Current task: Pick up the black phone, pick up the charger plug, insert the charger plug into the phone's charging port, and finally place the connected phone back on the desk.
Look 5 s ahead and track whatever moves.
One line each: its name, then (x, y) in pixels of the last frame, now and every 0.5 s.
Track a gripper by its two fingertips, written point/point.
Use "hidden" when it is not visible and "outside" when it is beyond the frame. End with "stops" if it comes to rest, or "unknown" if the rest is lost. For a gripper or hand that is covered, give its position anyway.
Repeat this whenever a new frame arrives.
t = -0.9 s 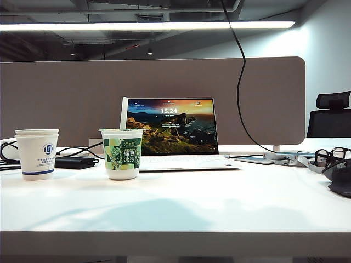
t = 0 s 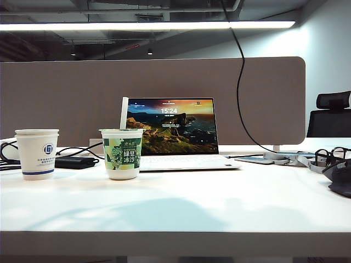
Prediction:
black phone: hidden hidden (169, 11) (198, 62) (237, 138) (241, 180) (252, 197) stops
black charger cable with plug: (240, 82) (231, 84) (215, 97) (224, 101) (243, 105) (244, 146) (247, 153) stops
robot's left gripper: outside outside outside (230, 40)/(232, 37) (252, 120)/(255, 118) (238, 158)/(255, 150) (244, 141)/(244, 140) (216, 73)/(217, 73) (173, 33)/(175, 32) (169, 32)/(171, 32) (114, 10)/(116, 9)

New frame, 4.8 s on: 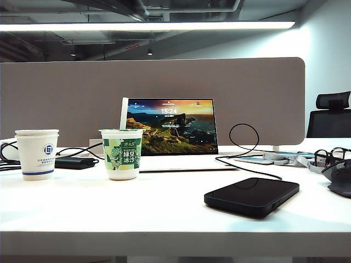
robot's left gripper: (139, 9)/(140, 8) (70, 18)/(71, 17) (10, 19)/(11, 18) outside outside outside outside stops

